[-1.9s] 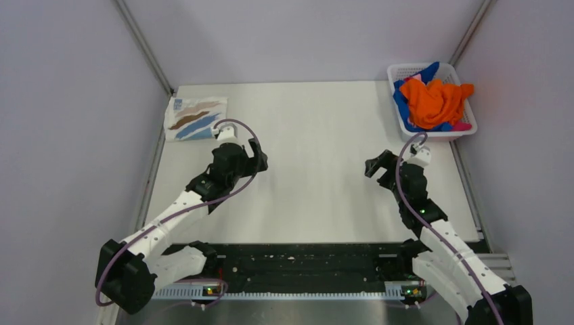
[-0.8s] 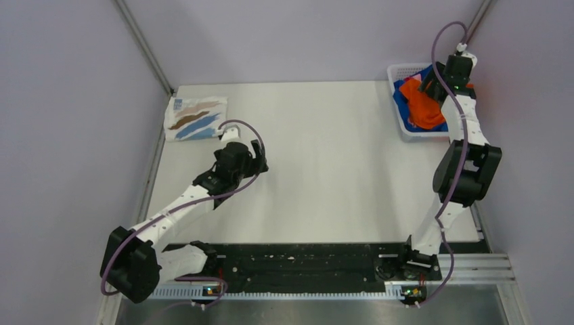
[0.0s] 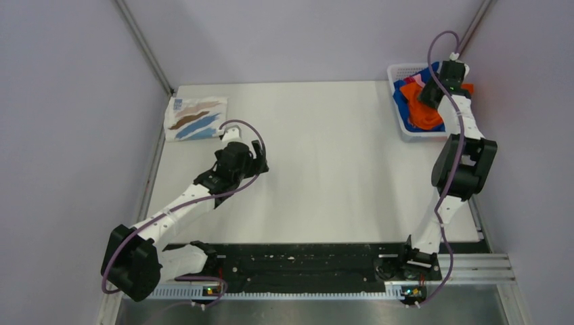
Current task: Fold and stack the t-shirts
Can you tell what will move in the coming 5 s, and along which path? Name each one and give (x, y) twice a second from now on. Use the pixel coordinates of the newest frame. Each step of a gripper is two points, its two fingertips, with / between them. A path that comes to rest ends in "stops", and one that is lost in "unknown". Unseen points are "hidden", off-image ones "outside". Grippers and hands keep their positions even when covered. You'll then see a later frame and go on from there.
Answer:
orange t-shirt: (434, 104) (434, 106) (435, 86) (418, 74) (328, 77) (301, 132) (302, 162) (303, 166) (303, 166) (301, 164) (296, 163)
robot's left gripper: (241, 166)/(265, 160) (241, 166)/(265, 160) (241, 166)/(265, 160) (241, 165)/(265, 159) (232, 163)/(256, 154) (221, 167)/(245, 156) (231, 177)/(255, 168) (262, 173)/(279, 167) (255, 175)/(272, 169) (251, 179)/(264, 174) (257, 170)/(257, 170)
robot's right gripper: (421, 100)/(431, 105) (423, 107)/(423, 107) (448, 61)/(448, 61) (430, 27)/(430, 27) (328, 23)/(328, 23) (316, 82)/(316, 82) (361, 153)/(384, 159) (317, 175)/(339, 171) (308, 185)/(325, 181) (321, 180)/(322, 180) (327, 162)/(328, 162)

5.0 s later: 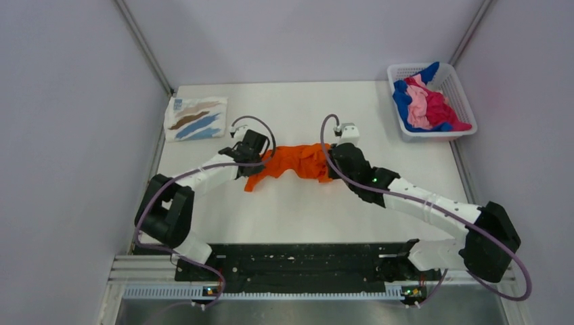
orange t-shirt: (296, 162) (305, 165) (295, 150) (294, 151) (294, 160) (296, 162) (297, 162) (296, 161) (294, 162) (291, 155) (288, 149)
robot's left gripper: (256, 169)/(256, 169) (230, 134)/(230, 134) (193, 120)/(193, 120) (174, 103)/(174, 103) (232, 105)/(238, 103) (244, 103)/(265, 95) (264, 148)/(284, 140) (264, 161)/(284, 152) (257, 158)/(276, 148) (255, 150)/(273, 139) (250, 138)/(268, 126)
robot's right gripper: (329, 161)/(329, 161) (371, 137)/(372, 137) (415, 115)/(415, 115) (430, 107)/(431, 106) (385, 152)/(386, 152) (388, 142)/(413, 153) (338, 155)/(360, 158) (356, 169)/(379, 177) (387, 175)/(409, 192) (361, 171)/(382, 181) (361, 152)/(383, 161)

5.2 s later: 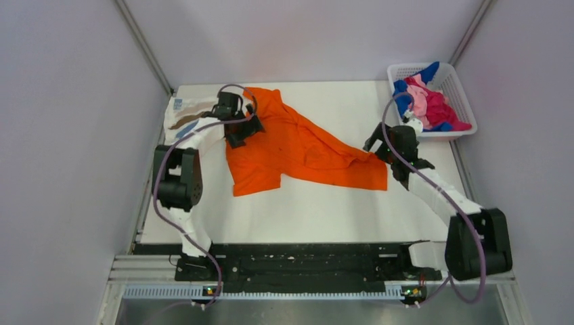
orange t-shirt: (287, 147) (287, 147) (287, 147) (287, 147) (287, 147) (287, 147) (287, 147) (287, 148) (290, 143) (289, 140) (282, 162)
robot's left gripper: (246, 144)/(265, 132) (227, 199)/(245, 187) (227, 200)/(241, 190) (230, 193)/(241, 187) (243, 186)/(243, 186) (241, 192)/(241, 192) (241, 192)/(241, 192) (239, 192)/(239, 192) (231, 149)/(231, 149) (167, 79)/(167, 79) (95, 88)/(95, 88)
robot's right gripper: (368, 142)/(390, 153) (378, 155)/(400, 169) (373, 161)/(395, 173) (374, 161)/(396, 173) (376, 164)/(397, 176) (374, 185)/(391, 193) (375, 182)/(387, 188) (379, 186)/(380, 186) (384, 150)/(384, 150) (428, 104)/(428, 105) (475, 118)/(475, 118)

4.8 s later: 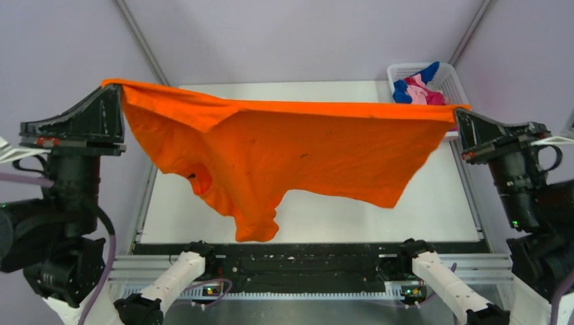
orange t-shirt: (280, 153) (287, 182) (293, 182) (302, 180) (303, 168) (303, 168) (303, 170) (300, 180) (299, 185) stops
robot's left gripper: (114, 77)/(114, 77) (91, 101)/(91, 101) (198, 80)/(198, 80) (241, 106)/(241, 106) (244, 94)/(258, 89) (246, 111)/(266, 103) (252, 164)/(274, 156) (244, 186)/(266, 177) (249, 161)/(269, 151) (256, 139)/(266, 134) (263, 137)/(267, 135)
robot's right gripper: (459, 105)/(459, 105) (479, 126)/(479, 126) (407, 125)/(407, 125) (380, 131)/(380, 131) (373, 107)/(381, 110) (359, 116)/(381, 123) (342, 165)/(365, 170) (341, 183)/(364, 189) (340, 165)/(364, 171) (342, 165)/(366, 170) (344, 167)/(369, 173)

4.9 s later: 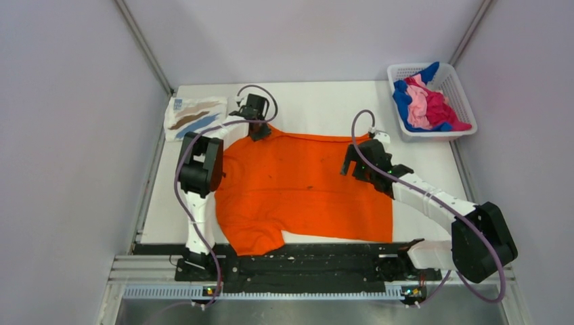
orange t-shirt: (299, 188) (299, 187) (299, 186) (299, 182) (299, 182) (299, 182) (299, 181) (299, 180) (299, 179) (300, 168) (300, 153)
robot's left gripper: (262, 137)/(267, 135) (266, 132)/(267, 132) (271, 117)/(271, 117) (271, 107)/(290, 101) (259, 113)/(279, 106) (258, 114)/(276, 105) (263, 97)/(279, 87) (248, 142)/(269, 133) (247, 154)/(268, 147) (245, 139)/(265, 130) (248, 125)/(267, 115)
robot's right gripper: (344, 167)/(369, 173) (344, 168)/(369, 174) (344, 169)/(369, 174) (345, 169)/(369, 175) (345, 168)/(370, 174) (351, 165)/(375, 172) (354, 164)/(379, 172) (353, 163)/(377, 170) (350, 158)/(373, 165) (351, 142)/(373, 149) (352, 128)/(373, 134)

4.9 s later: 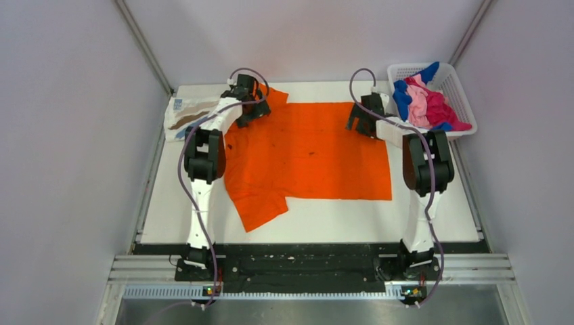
orange t-shirt: (300, 153) (300, 153) (300, 153) (300, 153) (300, 153) (300, 153) (300, 154) (300, 154) (302, 153) (301, 146) (300, 140)
robot's left gripper: (248, 126)/(266, 116) (247, 140)/(269, 131) (238, 219)/(261, 214) (239, 230)/(249, 228) (245, 230)/(252, 228) (252, 229)/(252, 229) (251, 235)/(251, 235) (251, 236)/(251, 236) (267, 215)/(267, 215) (259, 165)/(259, 165) (251, 139)/(251, 139)
robot's right gripper: (351, 128)/(373, 135) (361, 132)/(384, 141) (364, 155)/(384, 166) (365, 156)/(385, 168) (368, 158)/(388, 171) (374, 163)/(393, 178) (378, 189)/(391, 200) (388, 195)/(390, 197) (385, 194)/(385, 194) (384, 168)/(384, 168) (386, 154)/(386, 154)

